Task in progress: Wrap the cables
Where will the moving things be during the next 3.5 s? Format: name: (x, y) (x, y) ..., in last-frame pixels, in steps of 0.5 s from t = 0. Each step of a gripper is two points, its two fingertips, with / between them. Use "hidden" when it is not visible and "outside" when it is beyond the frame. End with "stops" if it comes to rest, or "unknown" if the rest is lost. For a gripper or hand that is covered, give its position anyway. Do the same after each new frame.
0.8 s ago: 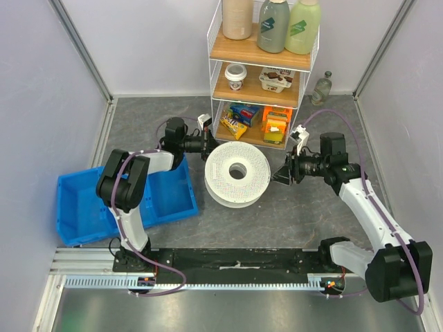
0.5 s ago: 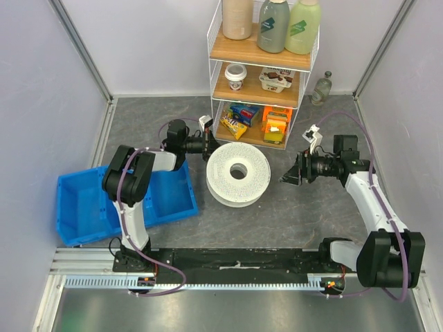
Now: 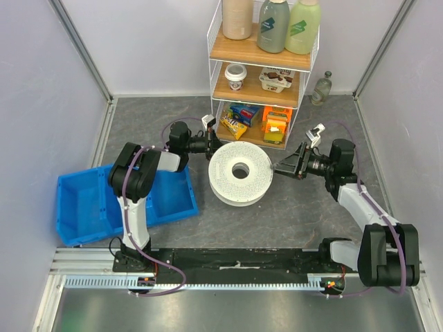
white perforated cable spool: (241, 174) (241, 175) (245, 176) (251, 179) (251, 184) stops
robot's left gripper: (235, 155)/(235, 155) (237, 157)/(237, 157) (236, 159)/(237, 158) (220, 152)/(223, 145) (210, 144)/(213, 138) (209, 147)/(213, 140) (191, 132)/(204, 132) (163, 148)/(183, 152)
robot's right gripper: (271, 167)/(275, 170) (264, 167)/(264, 168) (266, 169)/(266, 169) (274, 170)/(274, 170) (270, 177)/(270, 177) (268, 176)/(270, 178) (283, 168)/(294, 173) (312, 147)/(330, 143)

